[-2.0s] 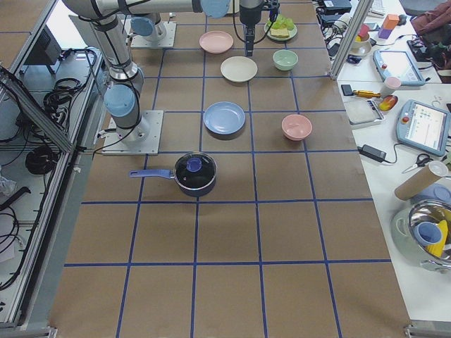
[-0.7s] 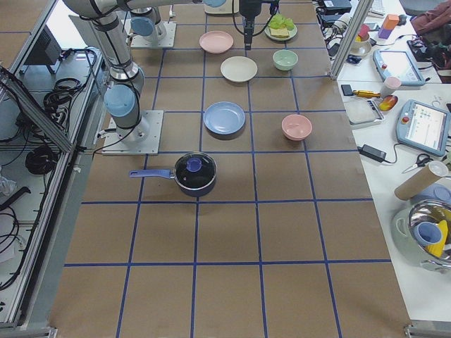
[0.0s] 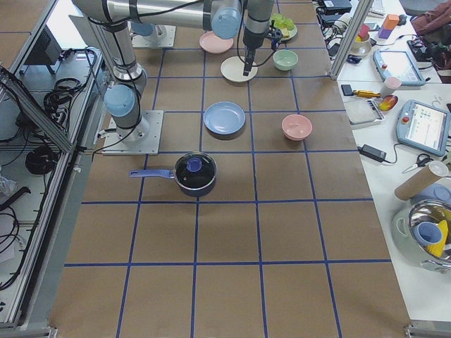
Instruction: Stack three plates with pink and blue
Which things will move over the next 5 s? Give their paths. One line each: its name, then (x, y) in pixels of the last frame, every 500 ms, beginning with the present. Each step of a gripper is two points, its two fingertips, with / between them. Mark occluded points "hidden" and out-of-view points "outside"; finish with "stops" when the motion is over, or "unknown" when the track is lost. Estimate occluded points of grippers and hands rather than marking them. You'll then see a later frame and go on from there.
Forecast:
blue plate: (224, 118) (224, 118) (224, 118) (224, 118) (224, 118) (225, 117) (227, 116) (230, 115) (232, 113) (235, 110) (238, 108)
right gripper (near arm): (245, 76)/(246, 72) (237, 108)/(238, 104) (229, 129)/(229, 125) (224, 138)/(224, 132) (222, 138)/(222, 133) (222, 136)/(222, 132) (225, 133)/(225, 130) (229, 131)/(229, 129) (232, 129)/(232, 127) (236, 127)/(236, 125) (239, 125)/(239, 123)

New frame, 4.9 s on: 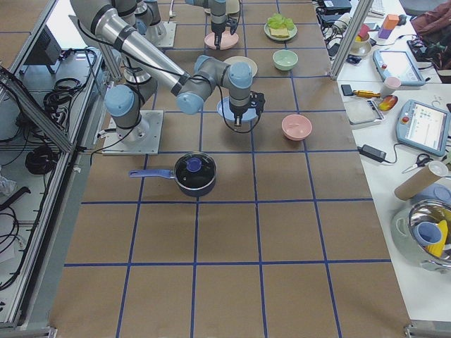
blue plate: (237, 108) (241, 106) (246, 103) (249, 101) (249, 100) (249, 98) (248, 88) (247, 76) (246, 68) (245, 64) (242, 65)
pink plate: (221, 40) hidden hidden hidden hidden (238, 68) stops
right gripper (near arm): (238, 125)/(238, 123) (243, 123)/(243, 121) (248, 120)/(248, 118) (252, 118)/(252, 116) (251, 117)/(251, 115) (251, 115)/(251, 113) (248, 104)/(248, 101) (244, 88)/(244, 86) (241, 78)/(241, 76) (238, 74)/(238, 72) (240, 78)/(240, 74)
left gripper (far arm): (218, 49)/(218, 47) (225, 56)/(225, 54) (232, 63)/(232, 61) (238, 67)/(238, 65) (243, 62)/(243, 59) (247, 57)/(247, 54) (250, 38)/(250, 34) outside outside outside outside

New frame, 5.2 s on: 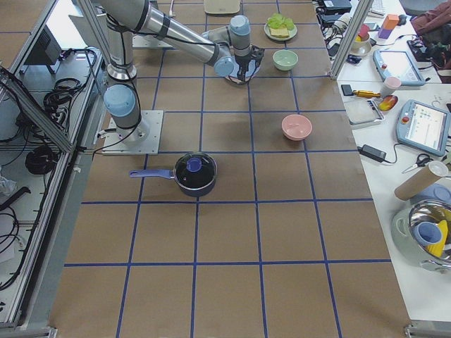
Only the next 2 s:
right gripper (near arm): (241, 80)/(241, 75) (257, 78)/(257, 74) (266, 75)/(266, 70) (260, 68)/(260, 64) (253, 61)/(253, 58)

